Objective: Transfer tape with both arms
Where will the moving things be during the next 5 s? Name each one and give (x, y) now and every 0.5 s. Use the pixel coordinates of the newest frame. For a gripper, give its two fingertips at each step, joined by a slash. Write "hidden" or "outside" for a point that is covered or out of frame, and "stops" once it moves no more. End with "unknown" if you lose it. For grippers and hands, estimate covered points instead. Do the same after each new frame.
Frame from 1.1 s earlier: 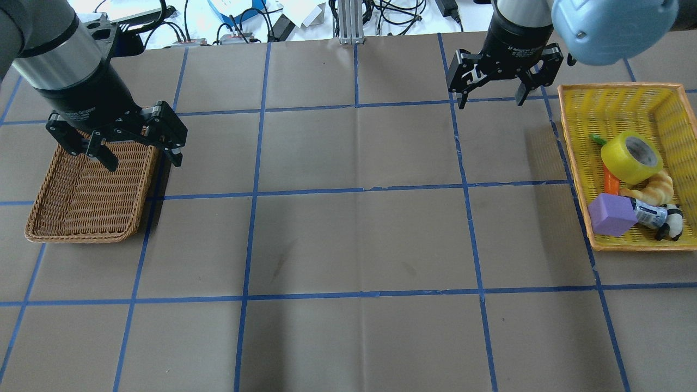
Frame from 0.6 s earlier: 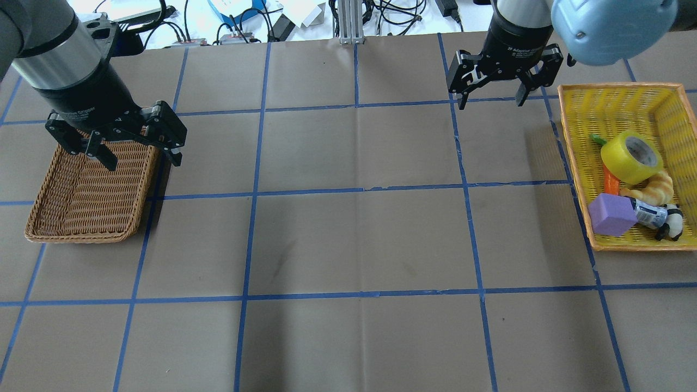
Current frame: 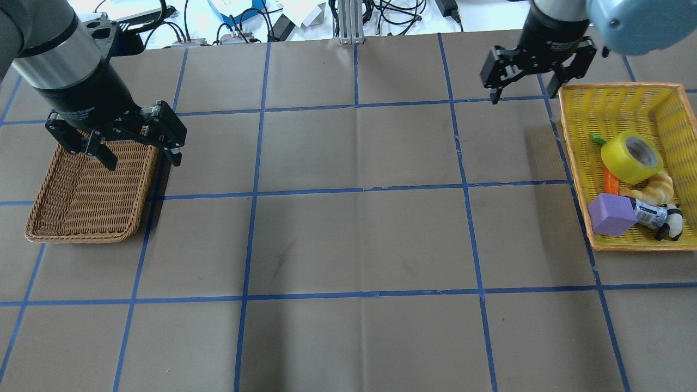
yellow tape roll: (632, 157) (632, 157) (632, 157) (632, 157) (630, 158) (633, 154) (598, 129) (487, 140) (399, 176) (340, 207) (322, 217)
robot's left gripper: (117, 166)/(177, 162) (118, 166)/(177, 162) (119, 166)/(178, 161) (119, 166)/(179, 161) (120, 162)/(179, 158) (120, 161)/(179, 156) (120, 159)/(179, 155) (120, 158)/(179, 154) (120, 158)/(179, 154) (122, 160)/(179, 156) (152, 174)/(205, 163)
robot's right gripper: (499, 100)/(551, 95) (581, 100)/(625, 98) (604, 119)/(637, 117) (608, 140)/(637, 134) (609, 156)/(634, 152) (619, 154)/(626, 153) (600, 115)/(609, 114) (453, 134)/(464, 133) (343, 183)/(353, 184) (300, 201)/(312, 204) (333, 136)/(376, 145)

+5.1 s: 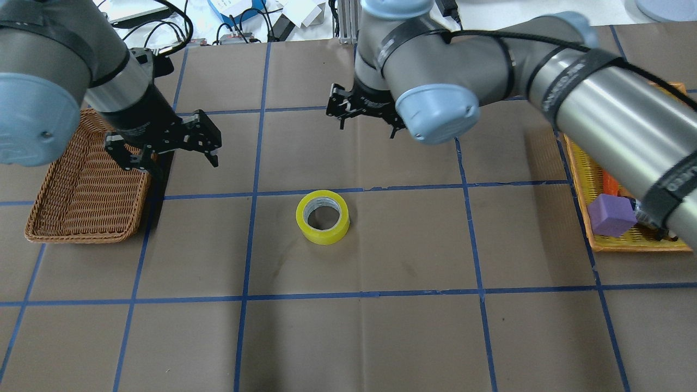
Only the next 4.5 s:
yellow tape roll: (322, 217) (322, 217) (322, 216) (309, 198) (204, 168) (143, 165) (98, 171) (89, 172) stops
robot's left gripper: (164, 176)/(215, 164) (255, 207)/(295, 190) (291, 225)/(321, 213) (291, 210)/(300, 207) (181, 170)/(191, 169) (74, 159)/(83, 160) (55, 163)/(73, 166) (91, 141)/(137, 138) (167, 134)/(219, 130) (165, 142)/(219, 139)
robot's right gripper: (346, 127)/(391, 135) (439, 95)/(490, 99) (459, 105)/(511, 106) (470, 110)/(523, 108) (466, 117)/(519, 114) stops

